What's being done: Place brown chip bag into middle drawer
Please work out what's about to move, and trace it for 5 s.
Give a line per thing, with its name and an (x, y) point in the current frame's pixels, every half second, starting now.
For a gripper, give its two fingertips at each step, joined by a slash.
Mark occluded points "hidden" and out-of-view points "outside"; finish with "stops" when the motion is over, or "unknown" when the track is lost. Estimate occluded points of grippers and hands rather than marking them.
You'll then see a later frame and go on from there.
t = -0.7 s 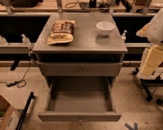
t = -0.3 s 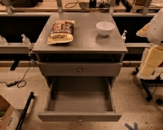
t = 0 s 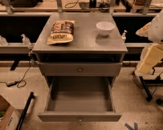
robot gripper: (138, 74)/(136, 33) (127, 61)/(132, 28) (118, 56)/(126, 26) (109, 55)/(119, 27) (101, 53)/(111, 28) (86, 48)/(97, 28) (80, 47)/(93, 28) (79, 47)/(92, 28) (68, 45)/(83, 27) (58, 43)/(74, 26) (52, 43)/(67, 27)

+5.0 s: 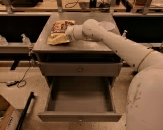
brown chip bag: (62, 32) (60, 32) (63, 33) (67, 35) (71, 37) (81, 52) (88, 63) (90, 67) (90, 67) (92, 77) (98, 103)
robot gripper: (52, 43)/(67, 27) (55, 39)/(64, 30) (60, 37)/(66, 31) (66, 36)/(71, 31) (72, 34)/(75, 30) (87, 51)/(89, 46) (97, 66)/(98, 61) (99, 71)/(99, 66) (98, 71)/(99, 66) (96, 77)/(98, 69) (94, 91)/(100, 71)

